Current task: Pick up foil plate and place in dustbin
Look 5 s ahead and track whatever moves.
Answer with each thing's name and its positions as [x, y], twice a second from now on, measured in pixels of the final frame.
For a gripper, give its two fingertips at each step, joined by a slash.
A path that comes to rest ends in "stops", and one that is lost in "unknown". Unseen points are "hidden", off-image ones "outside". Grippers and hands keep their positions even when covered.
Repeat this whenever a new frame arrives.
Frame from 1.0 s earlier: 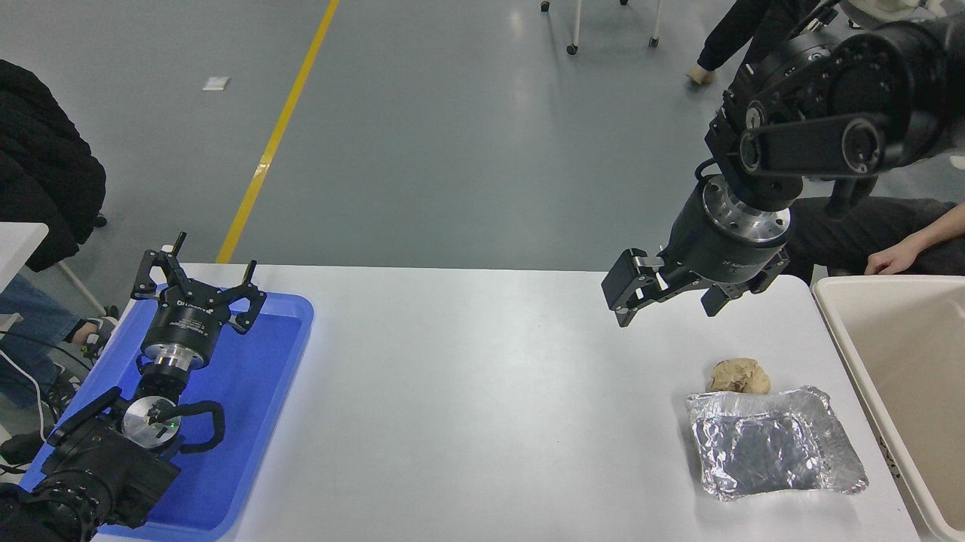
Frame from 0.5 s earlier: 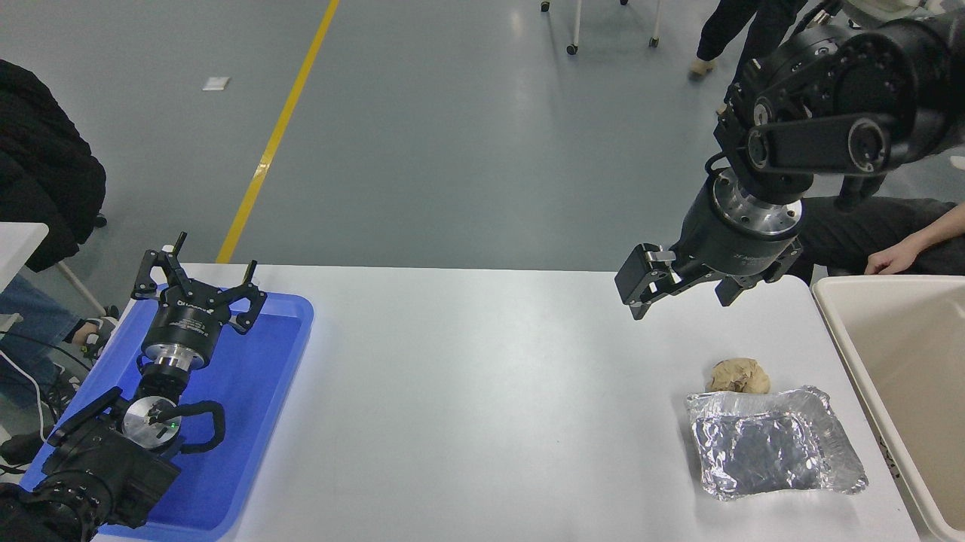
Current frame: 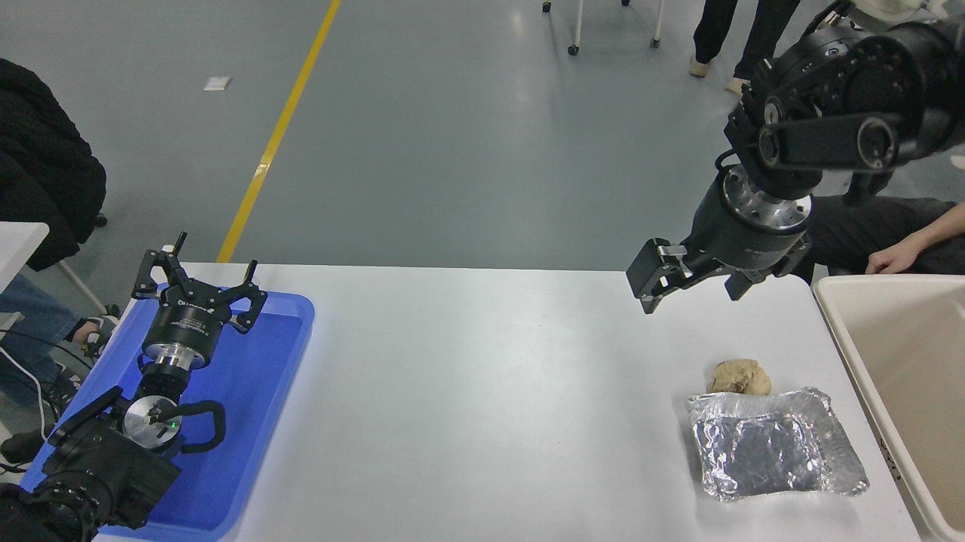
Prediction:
silver foil plate: [774, 443] [774, 443] [774, 443] [774, 443] [774, 443] [781, 443] [785, 422] [844, 322] [855, 287] [891, 281] [953, 305]
grey wheeled chair: [603, 3] [603, 3] [603, 3] [603, 3] [603, 3] [603, 3] [603, 3] [603, 3] [607, 6] [620, 18] [640, 35]
robot's right gripper: [655, 307]/[733, 294] [770, 335]/[845, 323] [823, 422]/[890, 413] [825, 440]/[890, 433] [830, 440]/[865, 437] [839, 439]/[839, 439] [855, 409]/[855, 409] [934, 300]/[934, 300] [961, 245]/[961, 245] outside outside

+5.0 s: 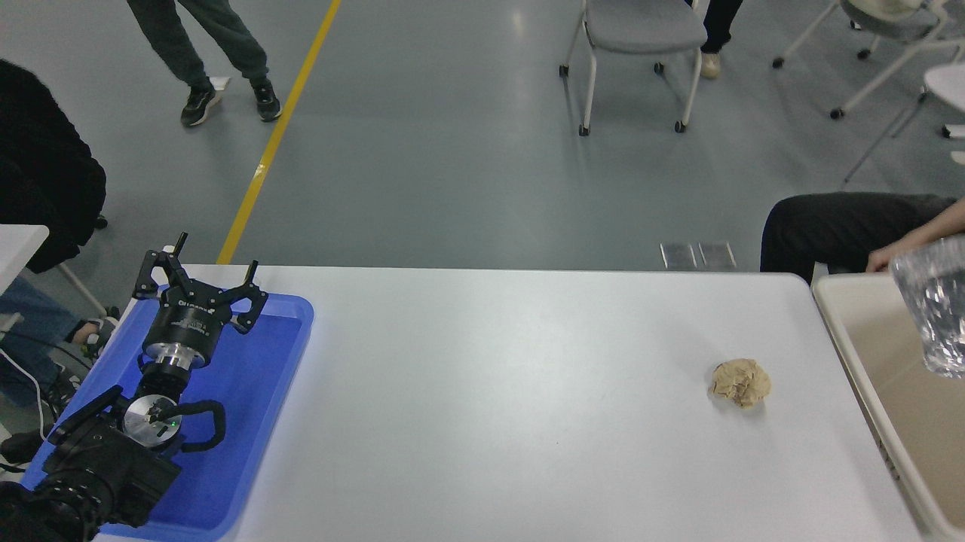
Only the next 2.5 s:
silver foil plate: [953, 304] [947, 362] [929, 383] [929, 460] hidden hidden
grey wheeled chair: [639, 35] [653, 60] [659, 68] stops
robot's right gripper: outside outside outside outside [937, 324]/outside [824, 340]/[894, 340]

